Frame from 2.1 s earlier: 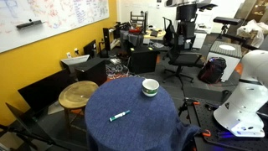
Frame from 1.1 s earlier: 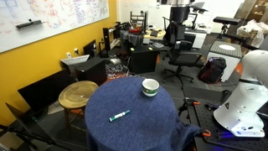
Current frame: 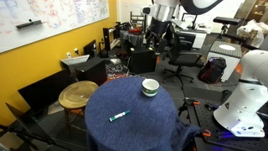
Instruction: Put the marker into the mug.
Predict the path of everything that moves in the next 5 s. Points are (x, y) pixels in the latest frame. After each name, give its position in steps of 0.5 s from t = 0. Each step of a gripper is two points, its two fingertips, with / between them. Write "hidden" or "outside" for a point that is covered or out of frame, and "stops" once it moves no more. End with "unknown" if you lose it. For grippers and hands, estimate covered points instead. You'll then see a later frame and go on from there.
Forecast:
gripper: (146, 49)/(154, 57) (138, 58)/(147, 67) (135, 61)/(145, 70) (132, 61)/(141, 70) (122, 70)/(131, 80) (118, 86)/(127, 97) (117, 93)/(126, 102) (113, 98)/(122, 107) (113, 100)/(121, 109) (114, 102)/(122, 110) (115, 107)/(124, 115)

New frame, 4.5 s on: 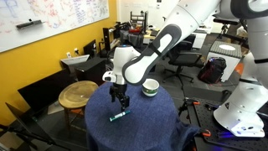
green and white marker: (120, 116) (120, 116) (120, 116) (120, 116) (119, 115) (118, 114) (117, 111) (118, 106) (123, 100) (128, 93) (131, 92)
gripper: (113, 102)/(122, 110) (115, 106)/(124, 115) (114, 110)/(122, 117) (113, 113)/(120, 118) (114, 115)/(116, 117) (114, 115)/(116, 117) (113, 113)/(114, 115) (113, 106)/(115, 108) (119, 101)/(120, 103) (123, 93)/(125, 95) (126, 92)/(127, 94)

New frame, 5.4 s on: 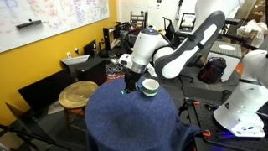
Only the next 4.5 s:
green and white marker: (131, 90) (138, 77) (147, 71) (154, 70) (160, 67) (159, 66) (157, 67) (155, 71) (152, 82) (149, 89)
gripper: (126, 90)/(128, 92) (133, 77)/(134, 80) (141, 72)/(143, 74) (149, 71)/(150, 74) (156, 69)/(157, 71) (156, 68)/(158, 70) (153, 69)/(156, 70) (153, 69)/(156, 70) (150, 68)/(157, 71) (147, 66)/(158, 71)

